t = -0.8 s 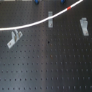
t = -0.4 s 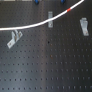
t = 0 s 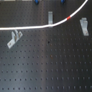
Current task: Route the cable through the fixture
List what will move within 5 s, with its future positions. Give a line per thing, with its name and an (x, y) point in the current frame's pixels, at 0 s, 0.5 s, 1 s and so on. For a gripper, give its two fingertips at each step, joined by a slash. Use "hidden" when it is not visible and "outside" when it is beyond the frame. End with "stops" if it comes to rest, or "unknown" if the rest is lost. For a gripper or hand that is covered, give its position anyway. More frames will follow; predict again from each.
white cable with red band: (47, 26) (46, 25) (46, 24) (46, 26) (47, 27) (46, 23) (46, 23) (46, 18) (46, 16) (46, 18) (47, 21)
robot gripper: outside outside (89, 4)/(89, 2) (84, 9)/(84, 7) (79, 14)/(78, 11) (71, 17)/(71, 15) (70, 16)/(70, 14) (69, 10)/(69, 8) (68, 6)/(68, 4) (69, 8)/(69, 6) (70, 11)/(70, 8)

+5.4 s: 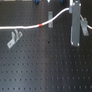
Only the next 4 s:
white cable with red band: (47, 23) (47, 23) (47, 25) (46, 26) (46, 27) (46, 27) (46, 26) (46, 27) (46, 29)
robot gripper: (71, 13)/(70, 10) (71, 15)/(71, 12) (72, 18)/(72, 15) (72, 22)/(71, 19) (71, 24)/(70, 22) (69, 25)/(69, 22) (65, 25)/(65, 23) (66, 26)/(65, 24) (67, 27)/(66, 25)

